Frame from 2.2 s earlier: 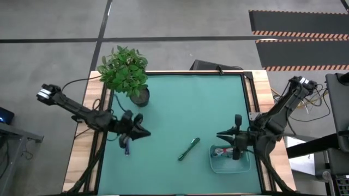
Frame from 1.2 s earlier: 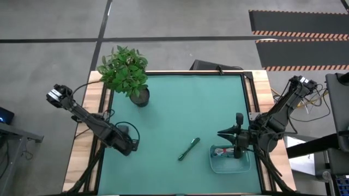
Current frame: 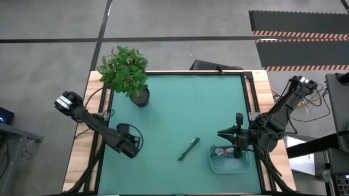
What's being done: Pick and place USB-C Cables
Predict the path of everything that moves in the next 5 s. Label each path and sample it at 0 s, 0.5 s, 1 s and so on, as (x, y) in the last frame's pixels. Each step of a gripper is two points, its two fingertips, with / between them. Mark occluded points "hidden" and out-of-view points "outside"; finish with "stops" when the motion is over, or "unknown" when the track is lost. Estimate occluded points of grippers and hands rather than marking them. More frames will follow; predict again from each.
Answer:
purple bundled USB-C cable: hidden hidden hidden (129, 146) (147, 149) (170, 146) (182, 139) (188, 135) (194, 135) (197, 135) (198, 134)
robot's left gripper: (124, 140)/(131, 141) (124, 139)/(130, 141) (127, 140)/(129, 140) (129, 142)/(130, 142) (144, 148)/(145, 148) (170, 150)/(170, 151) (184, 139)/(184, 139) (188, 135)/(188, 136) (195, 136)/(195, 137) (197, 135)/(197, 136) (199, 133)/(200, 134)
robot's right gripper: (218, 134)/(218, 133) (218, 134)/(218, 133) (218, 134)/(218, 133) (218, 134)/(218, 133) (218, 134)/(218, 133) (218, 134)/(218, 133) (218, 134)/(218, 133) (216, 141)/(216, 140) (213, 137)/(213, 136) (210, 134)/(209, 129) (203, 138)/(202, 129)

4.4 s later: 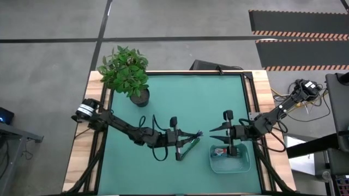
purple bundled USB-C cable: (196, 135) (198, 134) (199, 133) (201, 132) (201, 131) (201, 131) (200, 131) (203, 135) (211, 142) (225, 153) (225, 155)
robot's left gripper: (197, 136)/(197, 136) (199, 133)/(199, 134) (201, 134)/(201, 135) (202, 132)/(202, 132) (204, 132)/(204, 133) (203, 131)/(204, 134) (201, 129)/(202, 139) (191, 131)/(192, 142) (189, 132)/(189, 143) stops
robot's right gripper: (210, 135)/(210, 131) (204, 138)/(204, 129) (201, 139)/(200, 130) (199, 138)/(198, 129) (196, 137)/(196, 132) (196, 135)/(196, 135) (197, 133)/(197, 133) (206, 131)/(206, 131) (219, 148)/(219, 148) (234, 156)/(234, 156) (233, 157)/(233, 157)

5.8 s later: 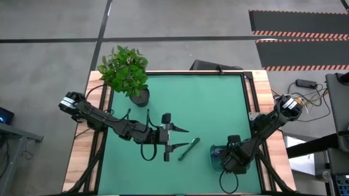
purple bundled USB-C cable: (227, 156) (227, 157) (227, 159) (227, 161) stops
robot's left gripper: (189, 132)/(189, 143) (189, 132)/(189, 143) (189, 132)/(189, 143) (189, 132)/(189, 143) (186, 135)/(187, 145) (182, 145)/(182, 154) (180, 143)/(180, 153) (175, 132)/(177, 142) (172, 121)/(175, 130) stops
robot's right gripper: (234, 157)/(234, 157) (233, 158)/(233, 158) (233, 159)/(232, 158) (233, 161)/(232, 157) (221, 152)/(221, 148) (205, 144)/(205, 141) (192, 146)/(191, 143) (189, 146)/(188, 143) (189, 149)/(187, 146) (187, 152)/(185, 149) (186, 151)/(186, 151)

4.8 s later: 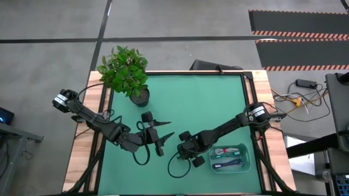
dark green bundled USB-C cable: (189, 149) (188, 149) (188, 148) (188, 142) (190, 140) (192, 140) (194, 140) (202, 143) (222, 149) (227, 152) (226, 151)
robot's left gripper: (171, 122)/(174, 132) (171, 122)/(174, 131) (174, 129)/(176, 139) stops
robot's right gripper: (187, 152)/(186, 150) (186, 150)/(186, 150) (185, 149)/(185, 149) (186, 142)/(186, 142) (188, 139)/(188, 139) (190, 142)/(190, 142) (192, 140)/(192, 139) (199, 142)/(199, 142) (223, 152)/(223, 152) (229, 154)/(229, 153) (226, 152)/(226, 152)

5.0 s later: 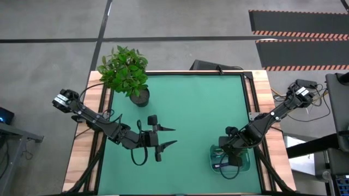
robot's left gripper: (176, 130)/(177, 140) (176, 130)/(177, 140) (176, 130)/(177, 140) (176, 130)/(177, 140) (176, 129)/(177, 139) (176, 129)/(177, 139) (176, 129)/(177, 139) (176, 129)/(177, 139) (176, 129)/(177, 139) (176, 130)/(177, 139) (170, 127)/(170, 136)
robot's right gripper: (226, 152)/(226, 152) (226, 155)/(226, 155) (225, 155)/(225, 155) (225, 156)/(225, 156) (224, 155)/(224, 155) (224, 155)/(224, 154) (224, 155)/(224, 153) (224, 155)/(224, 153) (224, 156)/(224, 153) (218, 154)/(218, 152) (206, 145)/(206, 144)

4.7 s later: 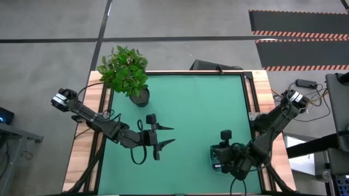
robot's left gripper: (175, 129)/(176, 139) (166, 128)/(167, 135) (157, 122)/(157, 123) (148, 124)/(148, 124) (142, 123)/(142, 123) (143, 112)/(143, 112) (133, 108)/(133, 108) (133, 108)/(133, 108) (134, 109)/(134, 109) (137, 115)/(137, 115) (137, 114)/(137, 114)
robot's right gripper: (212, 149)/(212, 147) (203, 138)/(203, 137) (204, 124)/(204, 123) (207, 119)/(207, 118) (211, 109)/(211, 108) (216, 105)/(216, 104) (220, 105)/(221, 104) (226, 104)/(226, 104) (223, 108)/(223, 107) stops

